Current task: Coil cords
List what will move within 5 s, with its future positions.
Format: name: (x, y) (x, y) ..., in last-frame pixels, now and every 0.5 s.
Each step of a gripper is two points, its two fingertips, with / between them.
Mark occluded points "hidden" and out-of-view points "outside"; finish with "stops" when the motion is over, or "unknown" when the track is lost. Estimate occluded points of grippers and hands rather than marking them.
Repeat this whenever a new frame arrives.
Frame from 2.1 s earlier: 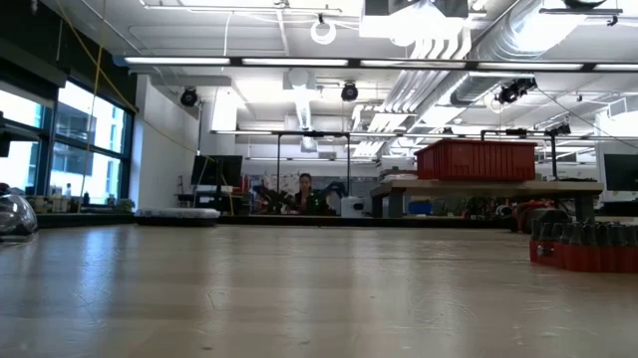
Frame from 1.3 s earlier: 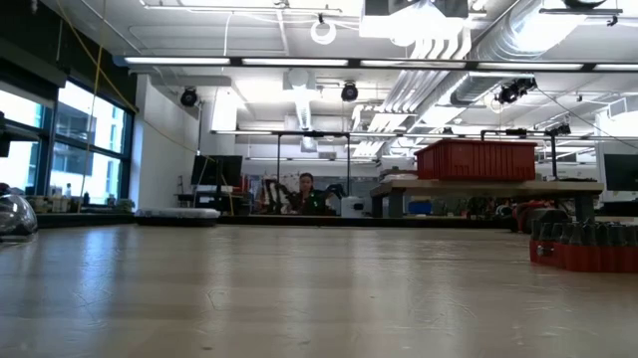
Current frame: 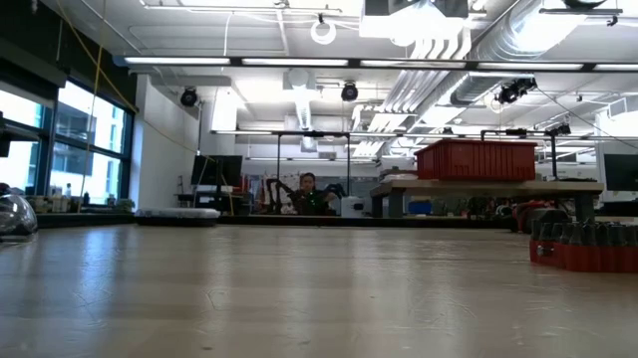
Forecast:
coiled blue cord: hidden hidden hidden hidden hidden hidden (342, 26) (342, 114) (334, 193) (321, 215) (318, 220)
left gripper: outside outside outside outside outside outside outside (254, 56)/(249, 68) (266, 119)/(260, 131) (262, 138)/(256, 150) (255, 123)/(250, 135)
right gripper: outside outside outside outside outside outside (330, 10)/(336, 16) (334, 99)/(338, 106) (325, 179)/(329, 186) (312, 199)/(317, 206) (329, 185)/(333, 192)

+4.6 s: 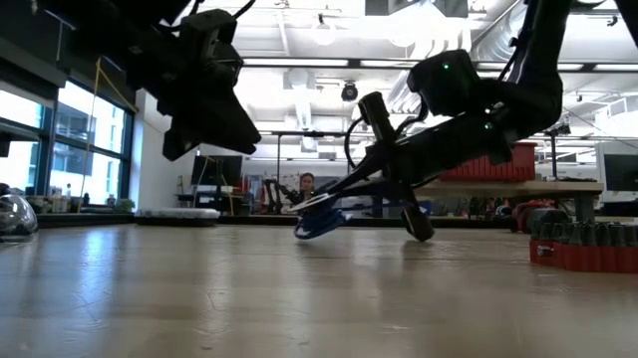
left gripper: (260, 138)/(254, 151) (254, 119)/(249, 132) (248, 100)/(243, 112) (242, 81)/(237, 92) (222, 98)/(221, 101) (212, 116)/(211, 121) (204, 156)/(203, 161) (202, 160)/(201, 165) (185, 117)/(184, 122) (173, 94)/(172, 99) (172, 88)/(171, 94)
right gripper: (309, 201)/(314, 208) (334, 181)/(338, 188) (358, 162)/(363, 167) (383, 142)/(387, 147) (428, 36)/(430, 40) (450, 94)/(452, 100) (486, 188)/(488, 193) (495, 205)/(498, 210) (489, 108)/(491, 113) (496, 88)/(497, 96) (497, 88)/(498, 96)

